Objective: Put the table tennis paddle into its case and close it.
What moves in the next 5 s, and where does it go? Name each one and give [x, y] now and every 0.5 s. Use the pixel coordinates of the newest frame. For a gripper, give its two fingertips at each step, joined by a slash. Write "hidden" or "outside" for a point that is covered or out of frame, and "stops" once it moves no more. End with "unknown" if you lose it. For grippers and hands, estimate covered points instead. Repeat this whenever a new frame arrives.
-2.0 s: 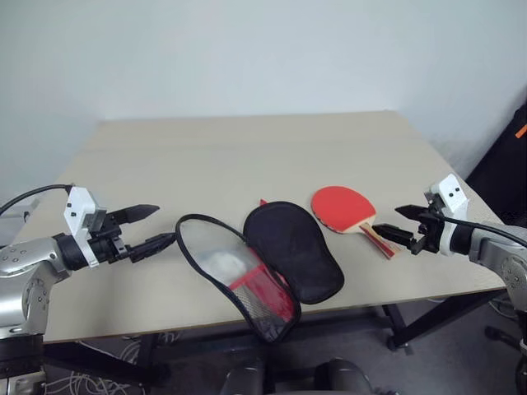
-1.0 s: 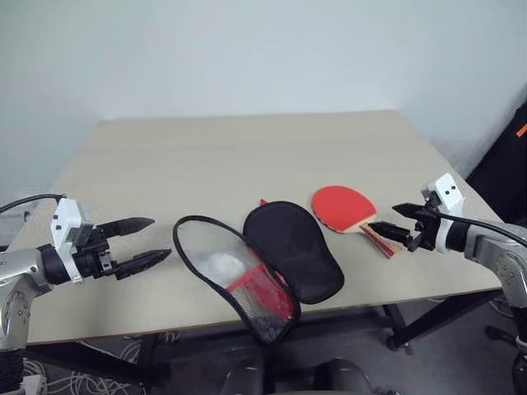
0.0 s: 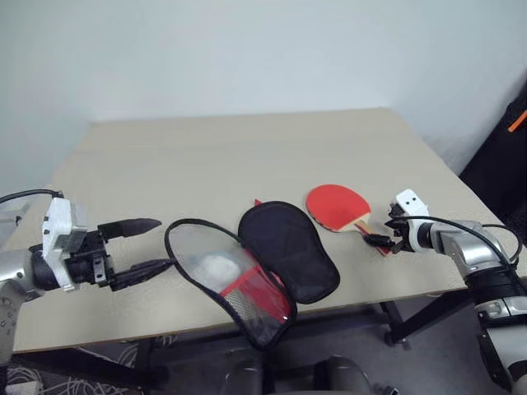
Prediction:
red table tennis paddle: [344, 213] [339, 212] [317, 211] [289, 210] [277, 222] [276, 227] [276, 232] [273, 237] stops
left gripper: [162, 223]/[175, 261] [156, 221]/[169, 259] [160, 220]/[174, 259] [163, 222]/[179, 259] [165, 223]/[180, 259] [165, 224]/[181, 260] [165, 225]/[181, 260] [165, 224]/[181, 260] [163, 224]/[179, 260] [152, 234]/[169, 265] [137, 236]/[155, 260]
right gripper: [385, 223]/[362, 238] [372, 225]/[356, 236] [348, 227]/[337, 236] [321, 229]/[312, 236] [309, 241]/[302, 247] [306, 248]/[299, 253] [303, 254]/[296, 258] [301, 257]/[290, 263] [307, 240]/[289, 255] [340, 204]/[322, 226] [351, 202]/[332, 223]

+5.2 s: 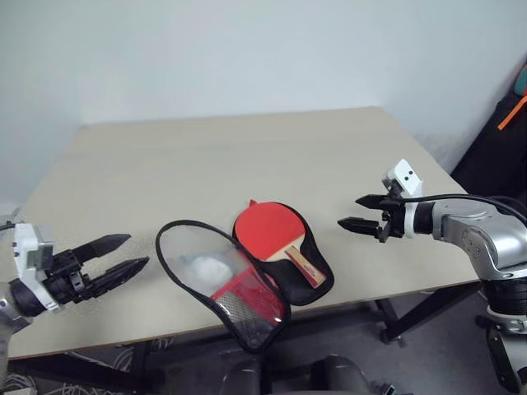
red table tennis paddle: [274, 239] [274, 239] [274, 239] [278, 237] [282, 235] [282, 235] [282, 235] [282, 235] [282, 235] [288, 235] [291, 235]
red and black paddle case: [250, 268] [257, 265] [273, 256] [282, 249] [288, 249] [288, 249] [289, 249] [289, 249] [290, 249] [294, 249] [299, 249]
white and blue plush keychain: [209, 271] [211, 270] [215, 268] [217, 265] [217, 263] [217, 263] [217, 263] [218, 265] [220, 267] [226, 263] [235, 257]
left gripper: [131, 236]/[150, 258] [171, 241]/[176, 246] [224, 234]/[227, 239] [258, 210]/[260, 213] [277, 210]/[279, 213] [292, 248]/[295, 251] [292, 269]/[294, 272] [291, 276]/[293, 279] [290, 280]/[293, 284] [297, 276]/[300, 280] [307, 267]/[310, 270]
right gripper: [355, 201]/[337, 222] [358, 200]/[339, 220] [362, 197]/[343, 217] [365, 193]/[345, 212] [363, 193]/[342, 211] [359, 195]/[338, 213] [356, 197]/[336, 215] [354, 199]/[333, 216] [352, 200]/[331, 217] stops

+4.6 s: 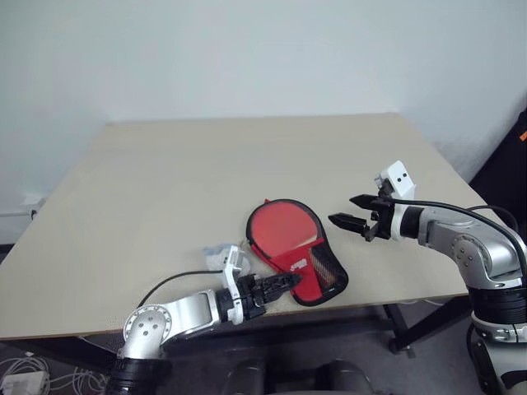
red table tennis paddle: [289, 235] [291, 235] [289, 236] [291, 236] [296, 236] [297, 236] [295, 242] [291, 252] [290, 259] [290, 265] [286, 264]
red and black paddle case: [296, 249] [300, 249] [297, 250] [299, 250] [305, 249] [306, 250] [303, 256] [297, 268] [295, 279] [294, 287] [289, 286]
white and blue plush keychain: [228, 263] [237, 256] [231, 258] [233, 257] [242, 253] [244, 252] [238, 255] [231, 259] [229, 262] [227, 263] [222, 259]
left gripper: [299, 276]/[301, 279] [310, 265]/[312, 268] [301, 270]/[304, 273] [304, 268]/[306, 271] [314, 261]/[316, 265] [310, 266]/[312, 270] [299, 281]/[300, 284] [287, 298]/[288, 302] [280, 310]/[281, 313] [278, 318]/[278, 321] [274, 316]/[276, 320]
right gripper: [349, 200]/[328, 217] [348, 197]/[327, 216] [347, 197]/[325, 215] [346, 197]/[324, 215] [345, 196]/[323, 214] [344, 196]/[321, 214] [342, 196]/[319, 214] [339, 200]/[319, 221] [338, 212]/[324, 239] [337, 222]/[327, 253] [336, 221]/[326, 252]

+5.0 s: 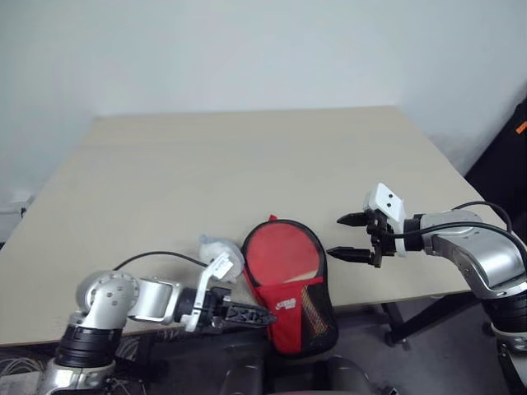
red table tennis paddle: [286, 264] [286, 264] [283, 264] [280, 265] [276, 265] stops
red and black paddle case: [289, 286] [289, 286] [287, 286] [283, 286] [280, 286] stops
white and blue plush keychain: [222, 259] [219, 260] [216, 263] [212, 263] [209, 263] [207, 263] [205, 257] [203, 240] [207, 238] [209, 238] [212, 240]
left gripper: [274, 316]/[276, 320] [231, 295]/[236, 323] [198, 210]/[208, 247] [199, 227]/[212, 260] [200, 244]/[217, 274] [200, 247]/[218, 275] [197, 242]/[213, 266] [197, 225]/[203, 230] [206, 221]/[209, 225] [200, 217]/[212, 229] [202, 221]/[221, 236]
right gripper: [336, 221]/[326, 252] [332, 222]/[321, 252] [306, 219]/[303, 226] [285, 229]/[283, 235] [264, 239]/[263, 244] [258, 247]/[257, 251] stops

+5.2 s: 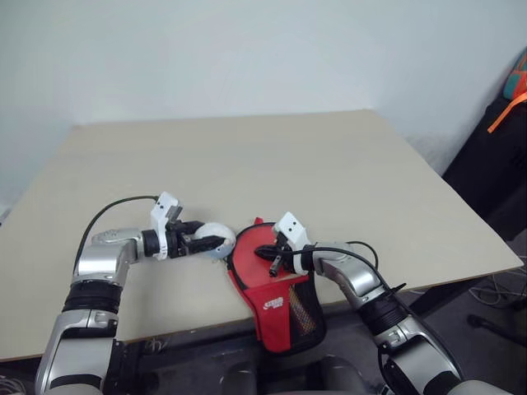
white and blue plush keychain: [214, 241] [213, 243] [210, 236] [218, 221] [231, 210] [243, 199] [265, 206] [287, 216] [285, 218] [281, 220] [282, 223]
left gripper: [206, 224]/[226, 239] [212, 236]/[219, 241] [210, 231]/[214, 235] [219, 216]/[222, 219] [232, 205]/[235, 208] [245, 194]/[248, 197] [267, 202]/[270, 206] [288, 213]/[291, 217] [276, 208]/[280, 221] [259, 201]/[265, 227] [244, 201]/[251, 230]
right gripper: [255, 249]/[254, 252] [255, 249]/[254, 253] [254, 250]/[253, 253] [256, 250]/[254, 253] [255, 251]/[253, 254] [254, 252]/[252, 255] [253, 253]/[252, 256] [253, 253]/[251, 257] [253, 254]/[251, 257] [252, 254]/[251, 257] [269, 251]/[266, 258]

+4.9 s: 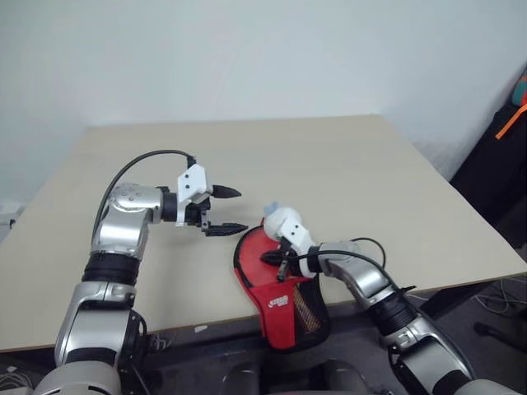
white and blue plush keychain: [282, 223] [283, 224] [283, 225] [281, 225] [277, 226] [276, 225] [291, 209] [319, 208] [342, 224] [349, 250] [355, 275]
left gripper: [242, 194]/[249, 227] [254, 226]/[259, 241] [271, 244]/[275, 250] [281, 250]/[283, 254] [281, 251]/[283, 255] [281, 253]/[283, 256] [282, 255]/[285, 258] [286, 257]/[288, 260] stops
right gripper: [262, 255]/[260, 258] [298, 232]/[287, 255] [304, 213]/[288, 237] [294, 205]/[278, 227] [286, 211]/[271, 231] [282, 214]/[276, 223] [294, 202]/[290, 207] [326, 198]/[321, 203] [349, 212]/[343, 220] [358, 235]/[353, 247] [363, 258]/[360, 272]

